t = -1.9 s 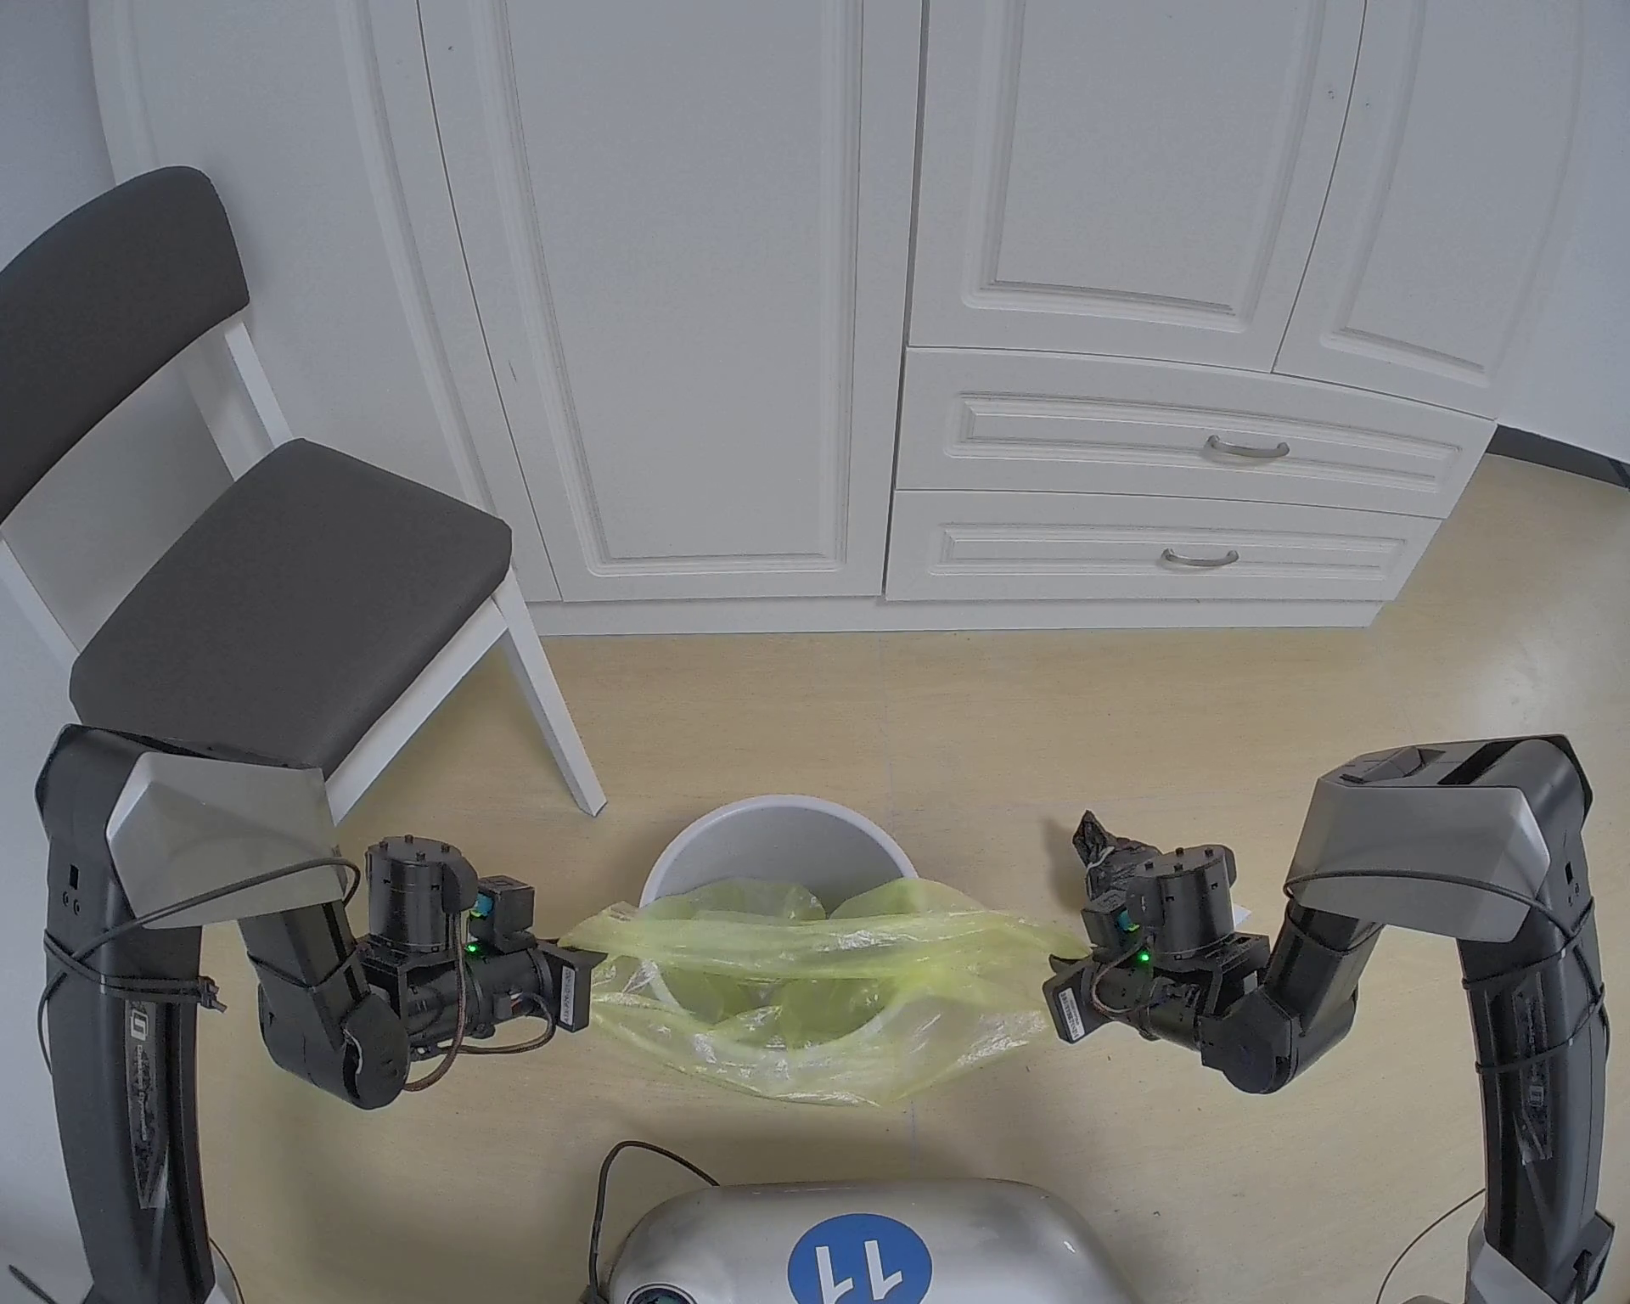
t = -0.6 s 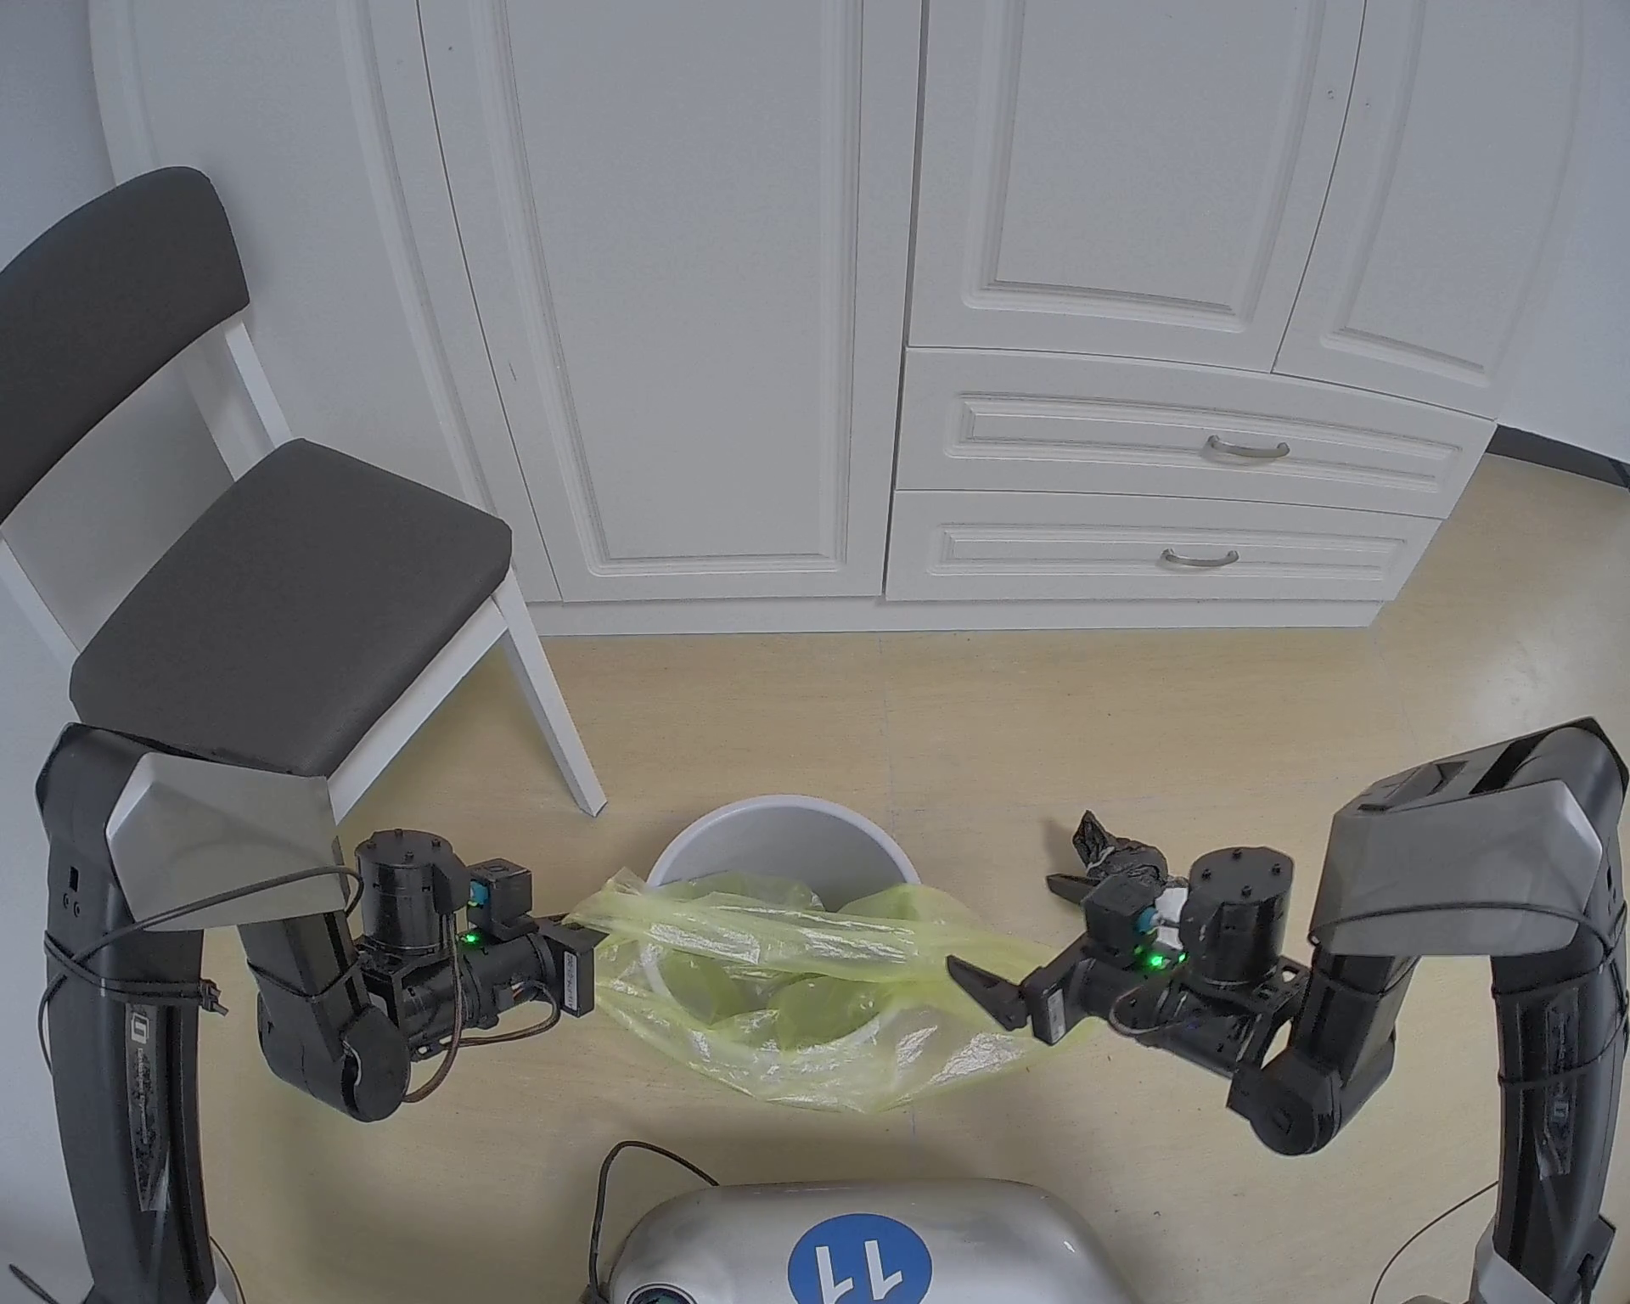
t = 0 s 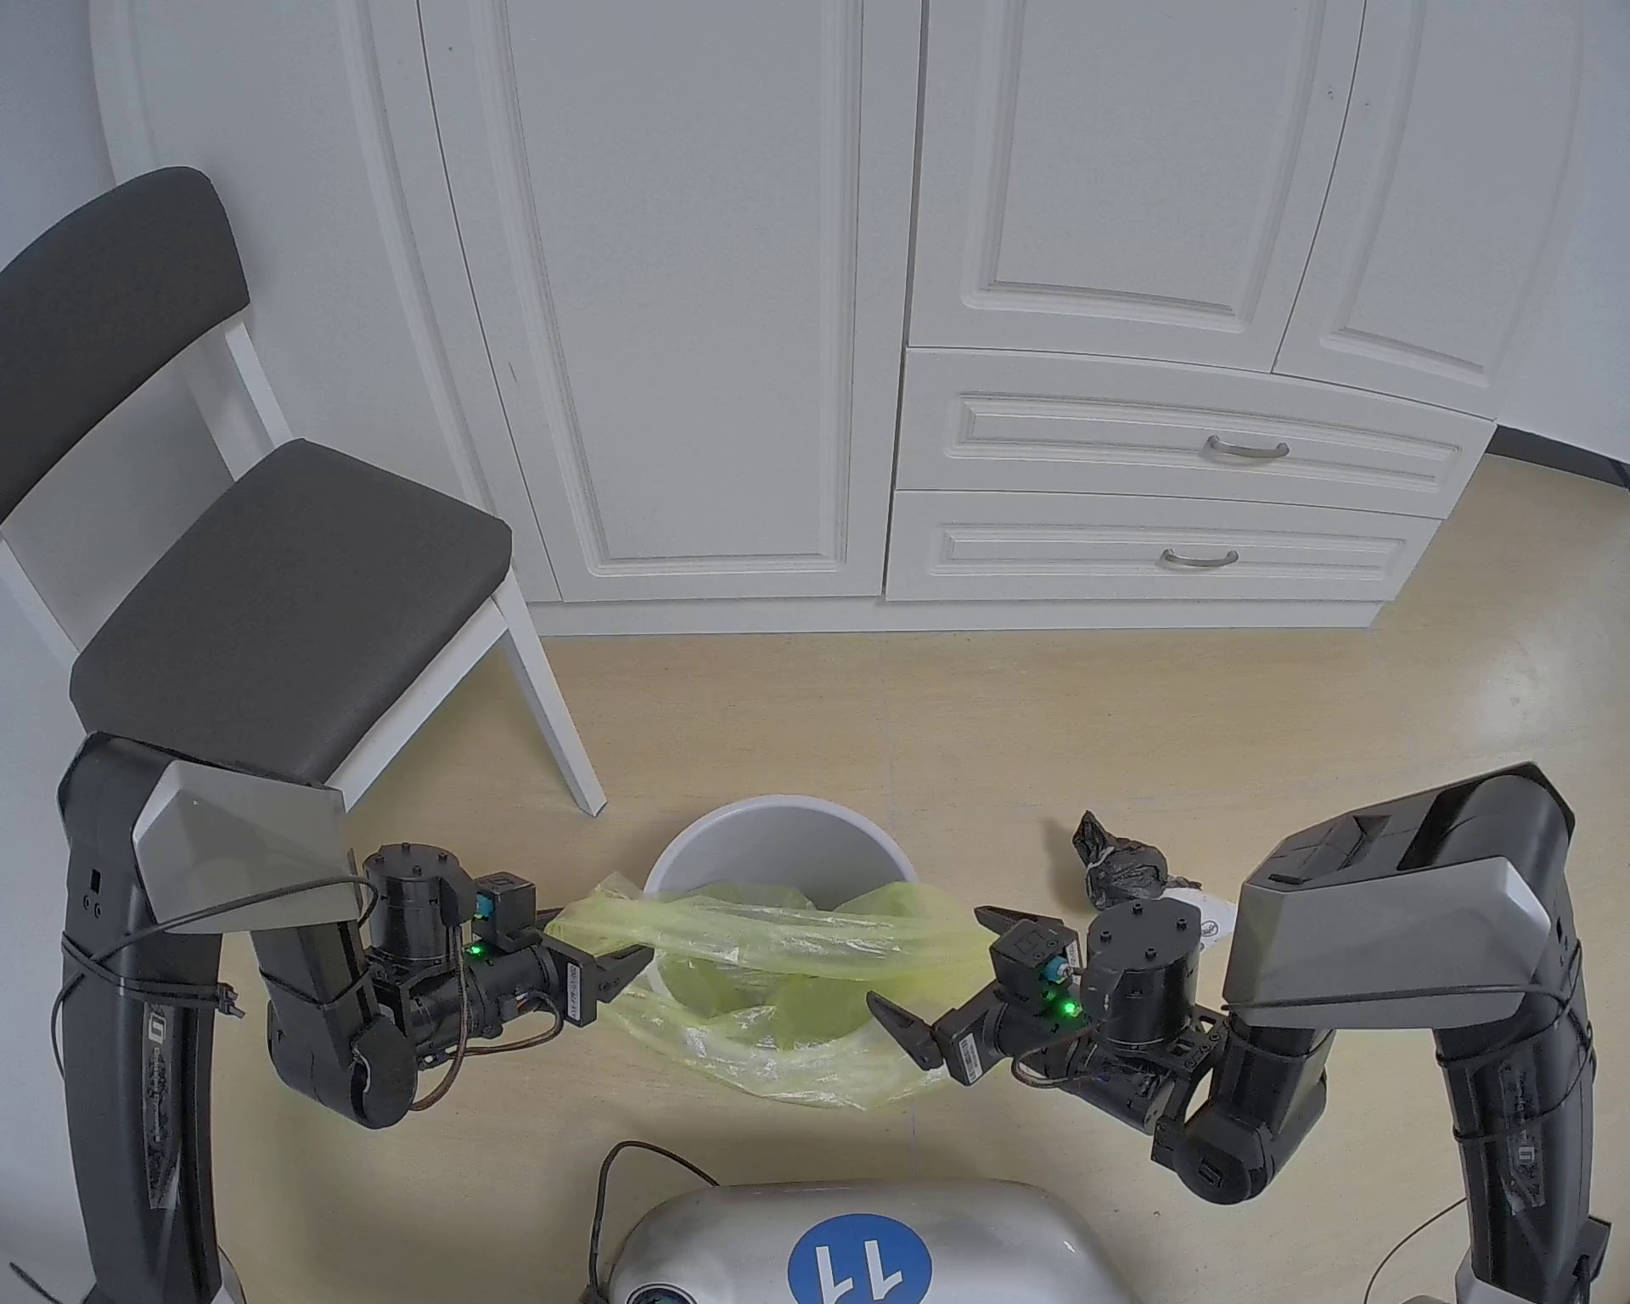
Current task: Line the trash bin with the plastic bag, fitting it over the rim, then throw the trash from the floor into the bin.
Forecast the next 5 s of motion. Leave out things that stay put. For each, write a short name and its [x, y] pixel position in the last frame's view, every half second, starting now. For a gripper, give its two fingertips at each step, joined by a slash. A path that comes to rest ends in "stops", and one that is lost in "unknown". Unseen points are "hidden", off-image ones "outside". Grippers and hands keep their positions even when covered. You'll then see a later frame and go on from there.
yellow plastic bag: [795, 991] [795, 991] [793, 991] [791, 985] [788, 957] [785, 930] [796, 918] [808, 906] [797, 902] stops
robot's left gripper: [574, 918]/[649, 949] [565, 915]/[660, 955] [565, 909]/[661, 950] [566, 910]/[661, 951] [569, 908]/[664, 949] [589, 885]/[690, 931] [597, 841]/[705, 886] [608, 829]/[718, 871] [606, 823]/[717, 857] [572, 824]/[679, 841] [556, 815]/[661, 819]
robot's right gripper: [875, 997]/[978, 916] [890, 956]/[993, 890] [885, 966]/[989, 901] [862, 995]/[964, 926] [907, 928]/[914, 924] [894, 795]/[899, 794] [873, 730]/[878, 730] [795, 693]/[906, 707] [869, 791]/[986, 774] [949, 791]/[1061, 770] [942, 806]/[1048, 789]

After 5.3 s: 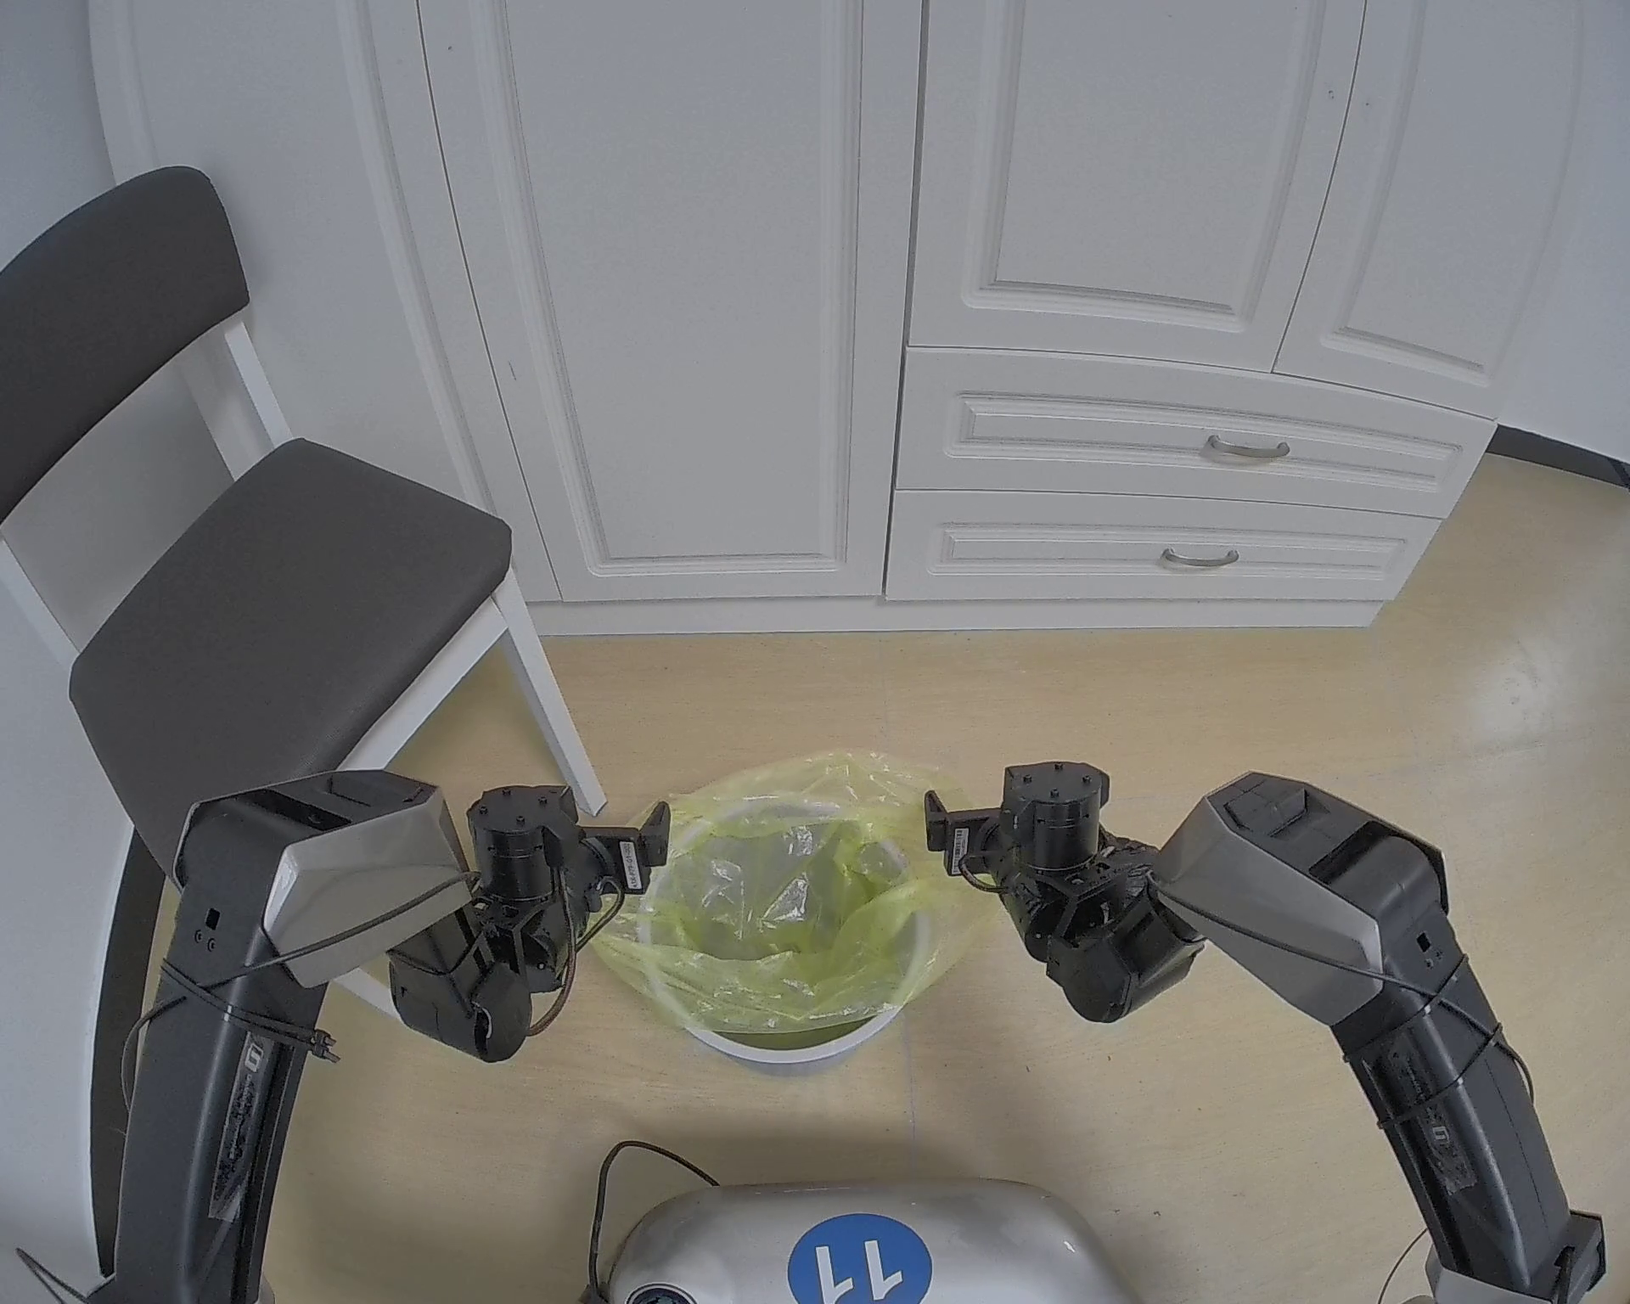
yellow plastic bag: [792, 896] [789, 909] [786, 922] [779, 933] stops
robot's left gripper: [559, 808]/[662, 809] [561, 824]/[661, 814] [518, 846]/[619, 838] [498, 823]/[603, 818] [520, 816]/[628, 829] [570, 886]/[678, 915] [530, 911]/[637, 943] [509, 930]/[610, 964] [522, 913]/[624, 950] [607, 936]/[713, 953] [605, 948]/[710, 965]
robot's right gripper: [935, 795]/[1039, 786] [936, 847]/[1033, 859] [942, 847]/[1041, 866] [943, 989]/[1050, 964] [850, 1086]/[962, 1039] [788, 1139]/[901, 1085] [786, 1172]/[897, 1110] [810, 1100]/[927, 1040] [819, 1066]/[939, 1008] [848, 1037]/[963, 983] [852, 1045]/[965, 990]

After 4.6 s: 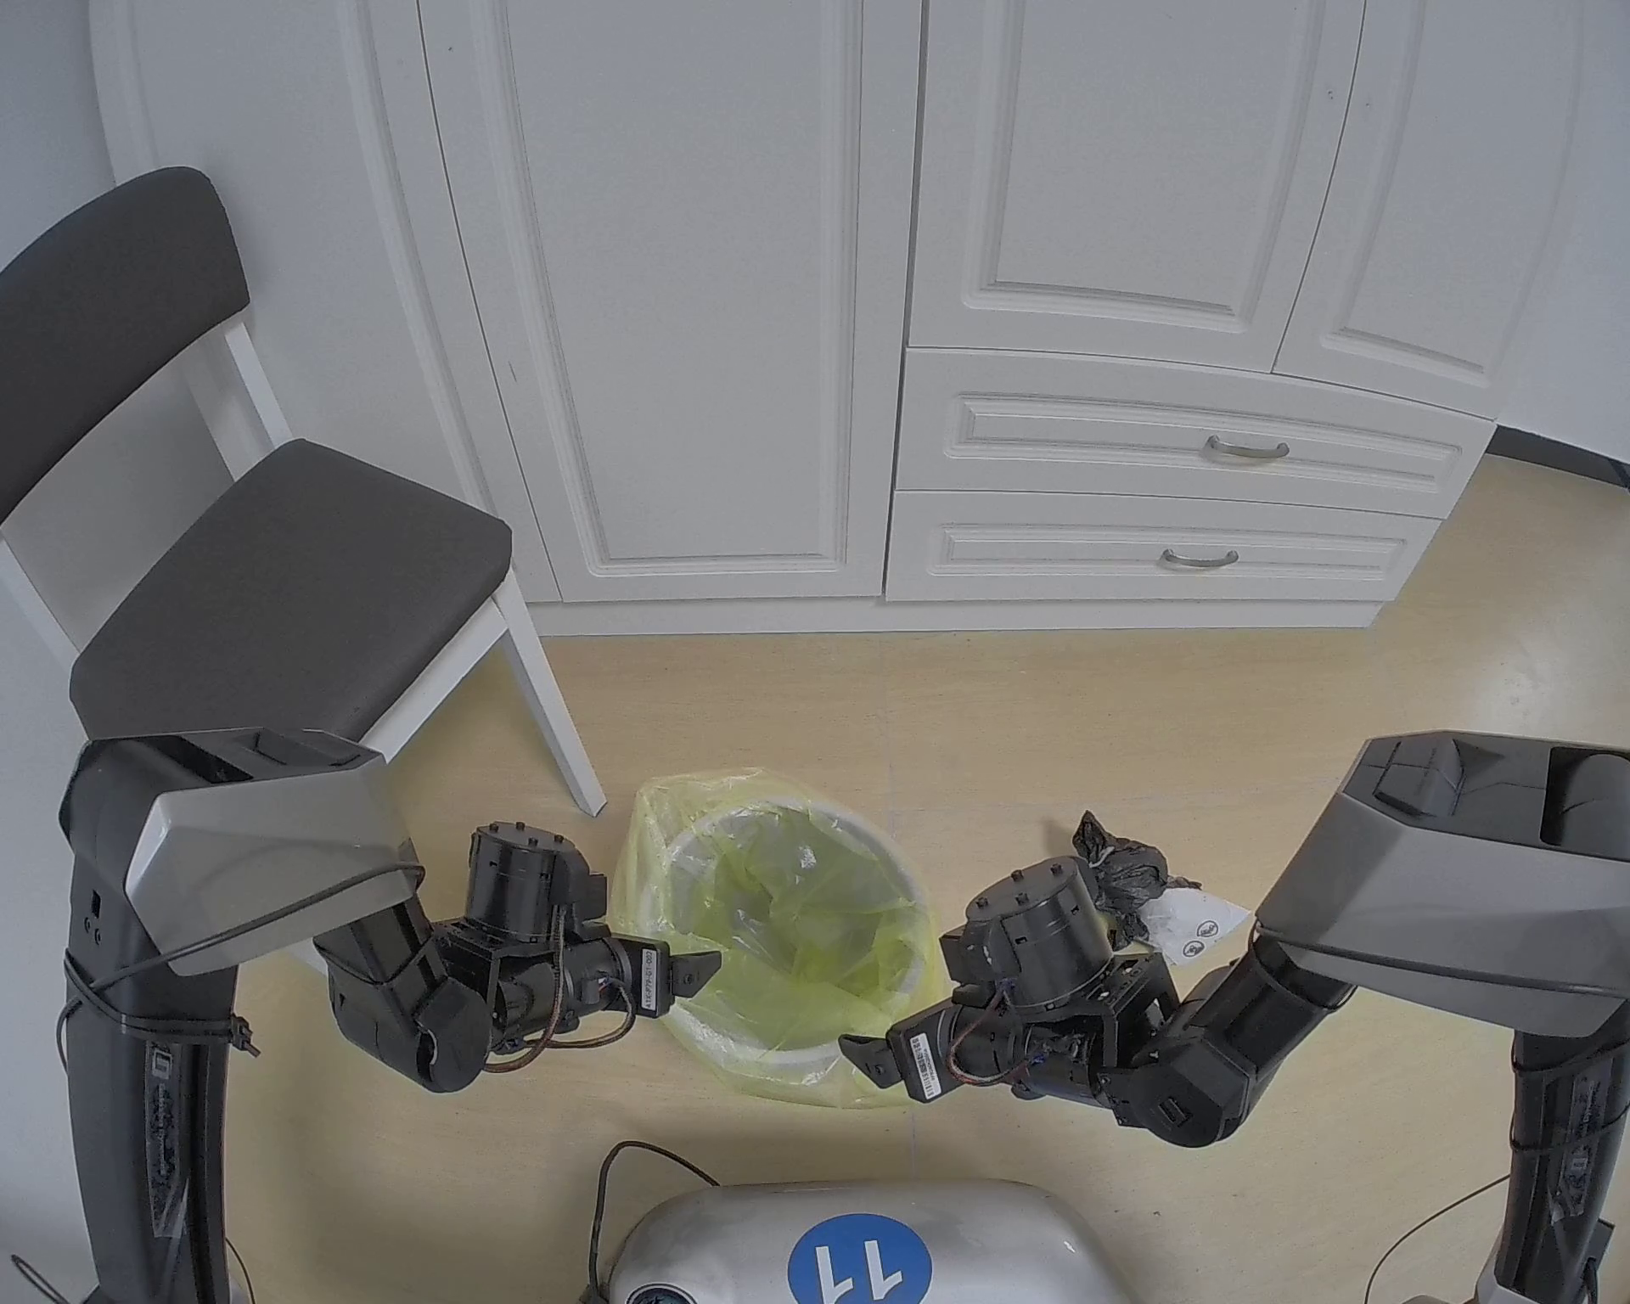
robot's left gripper: [609, 940]/[715, 958] [605, 949]/[709, 966] [631, 956]/[636, 957] [586, 971]/[591, 972] [606, 947]/[611, 948] [615, 909]/[620, 910] [623, 881]/[628, 881] [622, 908]/[627, 908] [624, 879]/[628, 878] [618, 871]/[623, 871] [622, 856]/[627, 856]
robot's right gripper: [849, 1039]/[963, 985] [852, 1045]/[966, 990] [857, 1042]/[969, 983] [861, 1028]/[974, 971] [891, 975]/[1003, 928] [969, 873]/[1074, 852] [962, 829]/[1056, 849] [943, 838]/[1031, 866] [941, 858]/[1028, 884] stops

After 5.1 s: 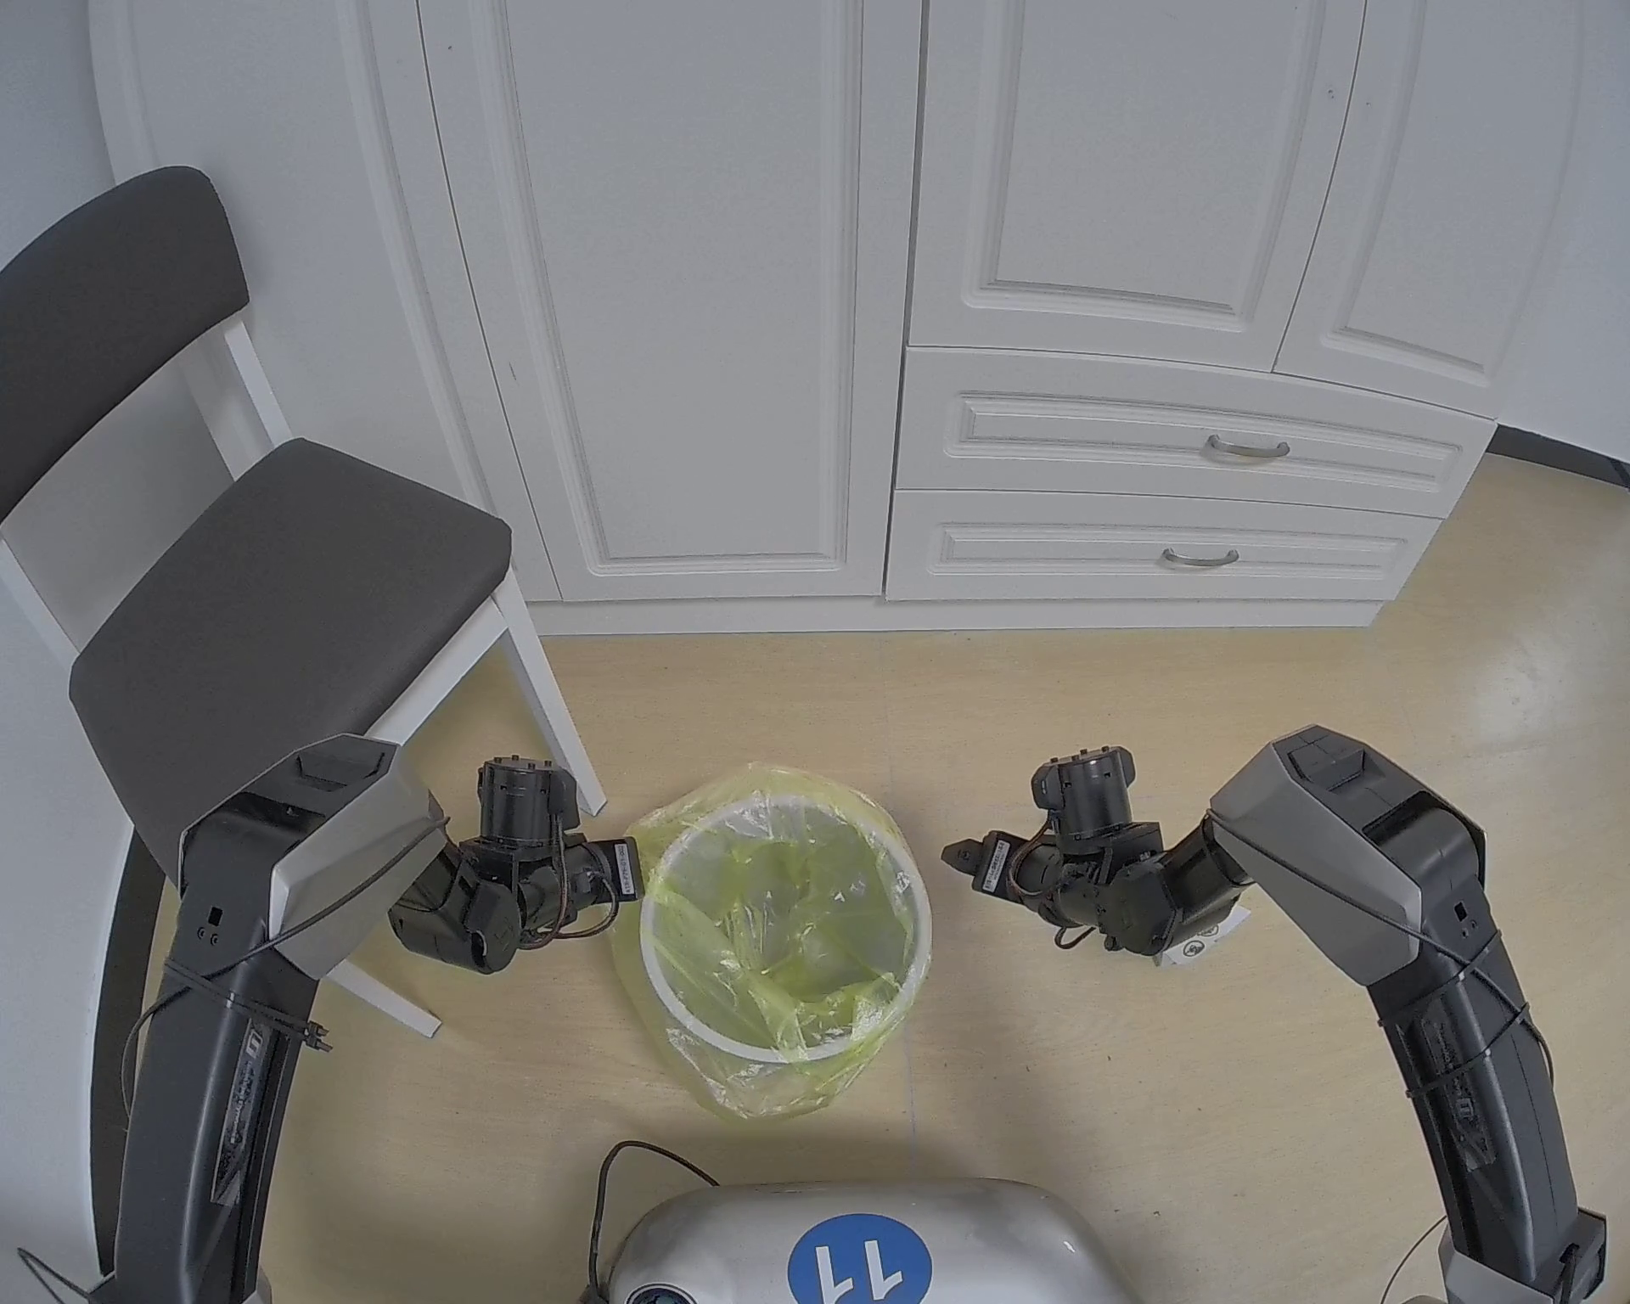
robot's left gripper: [622, 857]/[627, 856] [616, 850]/[644, 846] [568, 854]/[657, 842] [553, 841]/[641, 828] [557, 892]/[648, 888] [549, 859]/[641, 854] [535, 848]/[624, 840] [519, 894]/[600, 917] [555, 903]/[638, 922] [562, 864]/[650, 866] [566, 830]/[656, 817]

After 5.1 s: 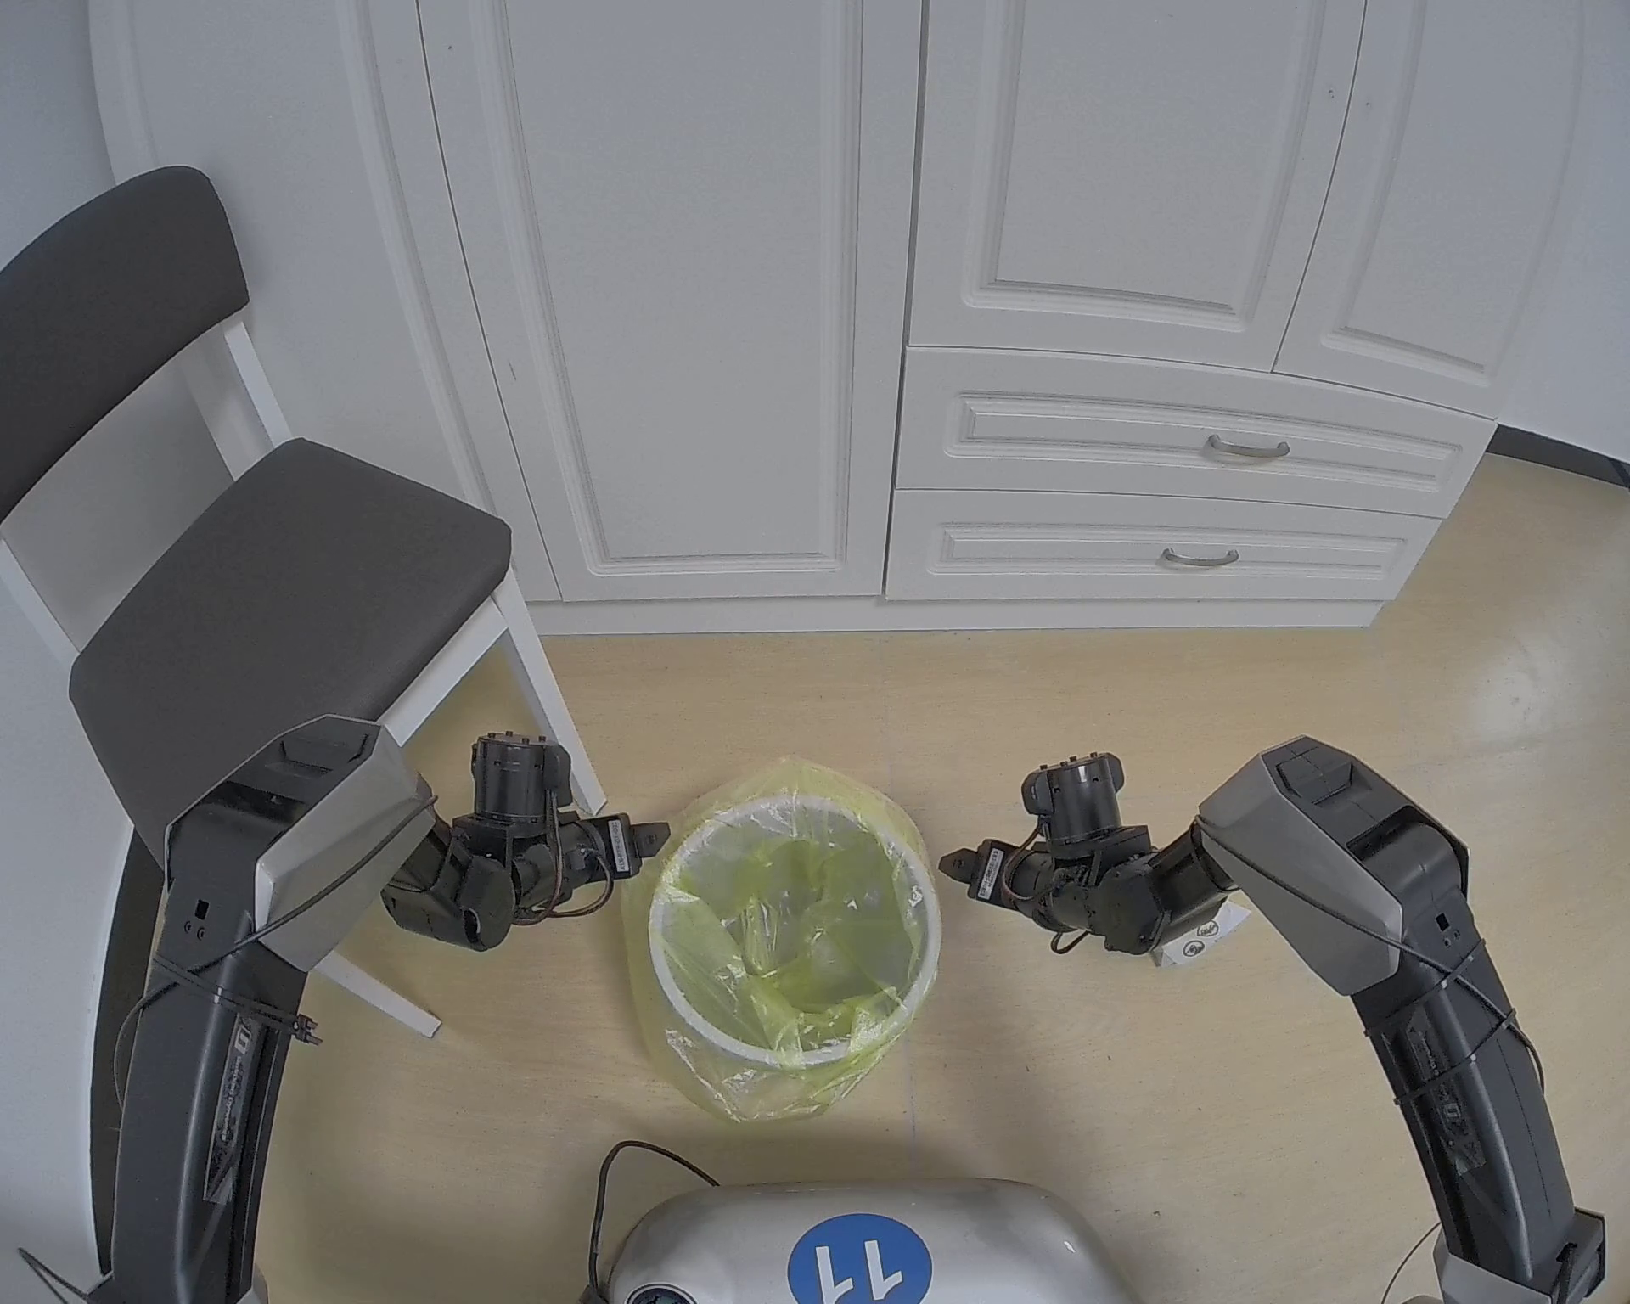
robot's left gripper: [573, 841]/[663, 829] [584, 856]/[675, 846] [582, 873]/[674, 863] [582, 864]/[673, 854] [576, 814]/[665, 798] [536, 880]/[626, 875] [535, 810]/[613, 843] [534, 862]/[588, 920] [600, 870]/[655, 930] [579, 840]/[641, 893] [546, 731]/[637, 765]
robot's right gripper: [947, 865]/[1034, 891] [944, 849]/[1030, 876] [911, 821]/[997, 848] [912, 886]/[1002, 908] [914, 814]/[1000, 846] [931, 842]/[1018, 872] [938, 840]/[1024, 871] [940, 839]/[1026, 871] [940, 839]/[1026, 871] [941, 843]/[1027, 874] [955, 839]/[1042, 871]

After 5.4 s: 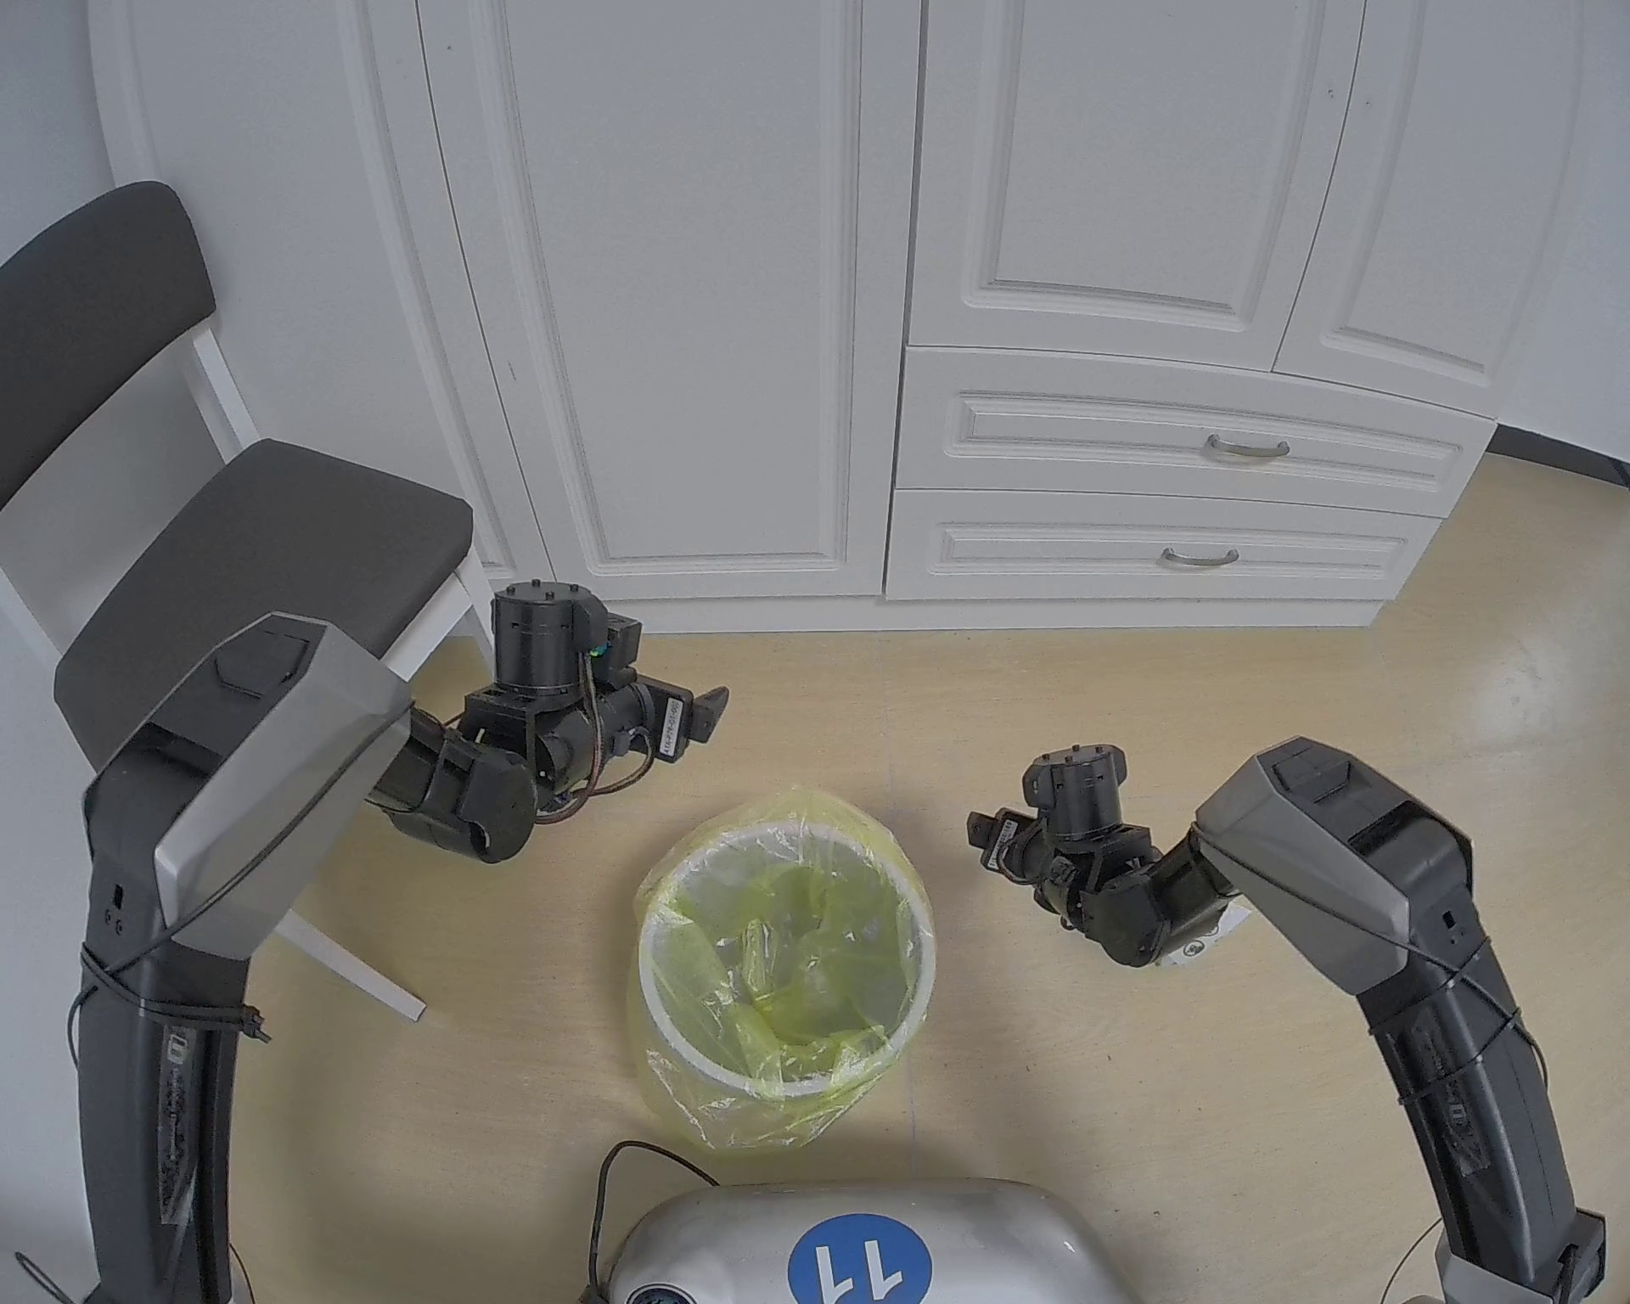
yellow plastic bag: [779, 968] [779, 968] [779, 968] [778, 953] [777, 927] [777, 917] [777, 917] [777, 930] [777, 953] [777, 974] [777, 975]
white round trash bin: [787, 960] [787, 960] [787, 960] [786, 943] [785, 915] [785, 904] [785, 904] [785, 920] [785, 945] [787, 966] [787, 968]
gray and white chair: [237, 586] [237, 586] [237, 586] [241, 576] [248, 559] [252, 550] [252, 550] [248, 560] [241, 576] [236, 589] [234, 591]
black and white crumpled trash: [1151, 896] [1151, 896] [1151, 896] [1149, 885] [1144, 865] [1144, 856] [1144, 856] [1144, 869] [1146, 889] [1150, 905] [1151, 907]
robot's left gripper: [608, 659]/[714, 691] [552, 619]/[681, 646] [372, 629]/[518, 664] [252, 699]/[380, 747] [231, 669]/[350, 706] [259, 654]/[386, 680] [272, 660]/[401, 681] [247, 593]/[374, 602] [271, 636]/[403, 656] [264, 634]/[396, 655] [242, 612]/[373, 633]
robot's right gripper: [977, 819]/[1067, 848] [1029, 762]/[1139, 741] [1169, 742]/[1282, 684] [1254, 788]/[1352, 753] [1221, 819]/[1314, 792] [1141, 755]/[1228, 743] [1074, 817]/[1151, 825] [1076, 822]/[1148, 834] [1090, 831]/[1162, 842] [1105, 876]/[1178, 878] [1144, 881]/[1150, 881]

